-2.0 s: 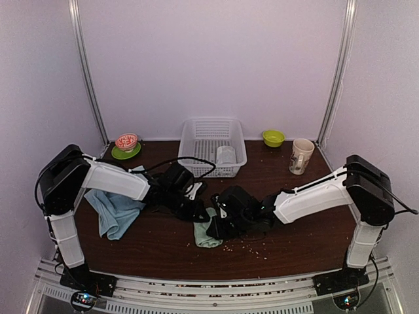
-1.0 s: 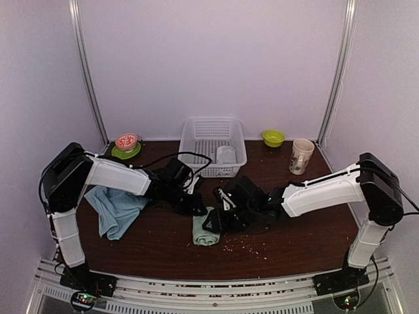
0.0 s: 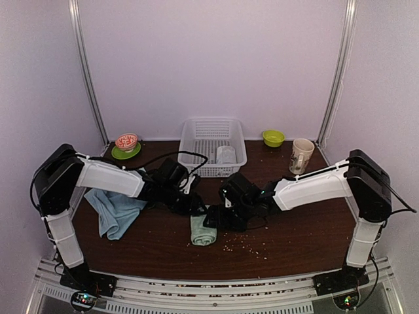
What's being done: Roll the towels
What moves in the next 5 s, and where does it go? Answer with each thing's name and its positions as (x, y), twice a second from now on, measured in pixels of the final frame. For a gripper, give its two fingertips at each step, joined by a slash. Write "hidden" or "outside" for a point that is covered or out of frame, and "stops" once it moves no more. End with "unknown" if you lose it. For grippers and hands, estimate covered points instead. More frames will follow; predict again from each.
pale green towel: (204, 226) (204, 226) (208, 226) (207, 226) (206, 227) (204, 227) (203, 227) (204, 227) (201, 214) (198, 196) (190, 136)
robot's left gripper: (200, 213)/(207, 212) (195, 214)/(203, 213) (193, 208)/(203, 208) (204, 204)/(218, 206) (201, 221)/(226, 225) (195, 221)/(222, 225) (192, 224)/(219, 227) (191, 226)/(218, 227) (201, 228)/(210, 228) (200, 194)/(203, 194) (190, 129)/(193, 128)
robot's right gripper: (204, 224)/(224, 228) (206, 220)/(225, 224) (211, 216)/(226, 217) (242, 209)/(254, 211) (263, 209)/(275, 212) (266, 208)/(277, 211) (267, 209)/(278, 212) (267, 210)/(278, 213) (269, 207)/(280, 210) (272, 208)/(283, 211) (273, 205)/(285, 208)

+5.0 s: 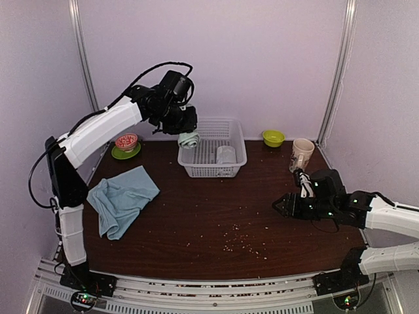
pale green towel: (189, 135) (196, 142) (203, 149) (207, 154) (207, 158) stops
robot's left gripper: (189, 129)/(193, 129) (195, 135)/(198, 135) (205, 145)/(208, 144) (209, 160)/(212, 160) (208, 162)/(211, 161) (209, 164)/(212, 163) (208, 164)/(215, 162) (205, 166)/(218, 163) (200, 162)/(221, 156) (198, 148)/(214, 144) (175, 148)/(196, 145)
robot's right gripper: (273, 205)/(285, 207) (270, 213)/(281, 214) (271, 212)/(283, 214) (272, 211)/(284, 213) (272, 212)/(284, 213) (273, 211)/(285, 213) (273, 211)/(285, 213) (274, 211)/(285, 213) (274, 211)/(285, 213) (274, 211)/(286, 212) (273, 207)/(285, 209)

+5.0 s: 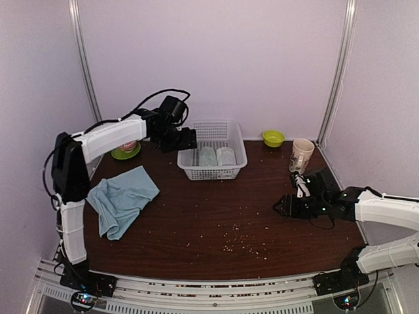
light blue towel: (120, 200) (120, 200) (120, 200) (133, 202) (149, 206) (165, 209) (166, 209) (166, 209) (168, 209) (178, 208) (184, 210)
robot's left gripper: (175, 148)/(196, 145) (109, 208)/(132, 200) (104, 231)/(120, 221) (141, 198)/(141, 198) (176, 201)/(205, 204) (133, 208)/(154, 203) (116, 216)/(136, 209) (110, 219)/(130, 211) (107, 219)/(127, 211) (111, 226)/(130, 217) (115, 230)/(131, 221)
robot's right gripper: (273, 207)/(285, 209) (269, 209)/(280, 210) (262, 210)/(274, 211) (270, 199)/(283, 199) (291, 179)/(305, 180) (234, 217)/(246, 212) (219, 244)/(233, 234) (221, 243)/(230, 236) (240, 226)/(240, 226) (267, 202)/(267, 202) (277, 205)/(277, 205)

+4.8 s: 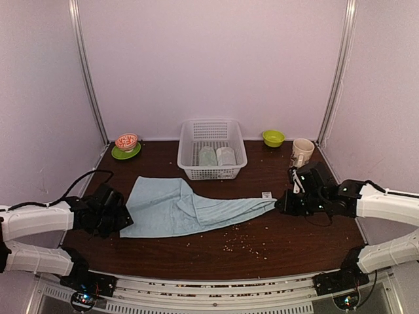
light blue towel: (184, 210) (185, 210) (187, 210) (203, 209) (198, 200) (193, 195) (200, 229) (199, 243) (198, 243) (198, 230) (199, 211)
robot's left gripper: (113, 228)/(130, 218) (117, 231)/(131, 222) (123, 235)/(133, 231) (133, 228)/(133, 228) (112, 183)/(113, 183) (105, 163)/(106, 163) (113, 155)/(113, 155) (127, 201)/(127, 201) (125, 200)/(125, 200) stops
robot's right gripper: (276, 205)/(276, 205) (277, 204)/(278, 204) (278, 202)/(278, 202) (278, 195)/(278, 195) (297, 145)/(297, 145) (304, 180)/(304, 180) (302, 177)/(302, 177) (286, 207)/(293, 212) (286, 218)/(297, 221) (285, 222)/(294, 225) (290, 220)/(290, 220)

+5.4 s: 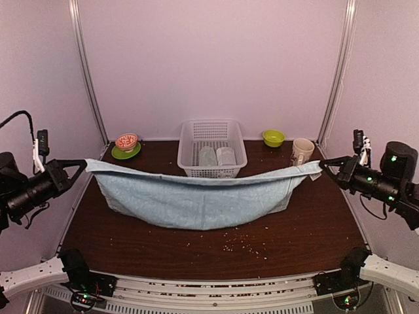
light blue towel: (200, 196) (209, 212) (213, 219) (206, 194) (210, 241) (213, 231) (211, 221) (210, 226) (209, 228) (209, 230) (209, 231)
robot's left gripper: (86, 163)/(86, 163) (88, 174)/(88, 174) (134, 181)/(134, 181) (106, 167)/(106, 167) (90, 173)/(90, 173) (143, 186)/(143, 186) (141, 181)/(141, 180) (129, 198)/(129, 198) (126, 207)/(126, 206) (124, 223)/(124, 222) (126, 222)/(126, 222)
robot's right gripper: (319, 164)/(320, 164) (349, 163)/(349, 163) (308, 184)/(308, 184) (318, 170)/(319, 170) (334, 170)/(334, 170) (294, 190)/(295, 191) (290, 178)/(290, 178) (292, 203)/(292, 203) (288, 205)/(288, 206) (297, 209)/(298, 209) (301, 217)/(301, 217)

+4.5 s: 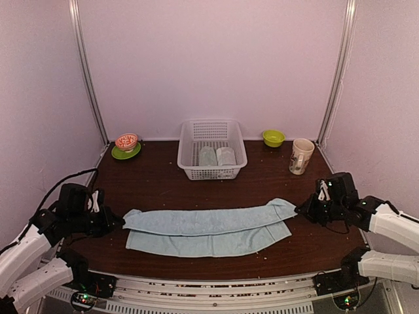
light blue towel: (209, 230) (209, 231) (209, 232) (210, 234) (211, 234) (211, 234) (211, 234) (214, 233) (217, 231) (218, 227) (220, 224)
robot's left gripper: (124, 222)/(124, 222) (126, 222)/(126, 222) (125, 227)/(125, 227) (117, 239)/(128, 230) (117, 213)/(133, 205) (130, 210)/(144, 205) (138, 210)/(138, 210) (135, 215)/(136, 214) (135, 213)/(135, 213) (139, 208)/(139, 208) (130, 207)/(148, 201)
robot's right gripper: (296, 210)/(296, 210) (302, 214)/(302, 215) (293, 230)/(293, 230) (291, 228)/(301, 232) (279, 206)/(290, 210) (274, 205)/(281, 209) (277, 208)/(278, 208) (289, 207)/(289, 207) (296, 212)/(296, 212) (300, 204)/(300, 204) (299, 192)/(310, 199)

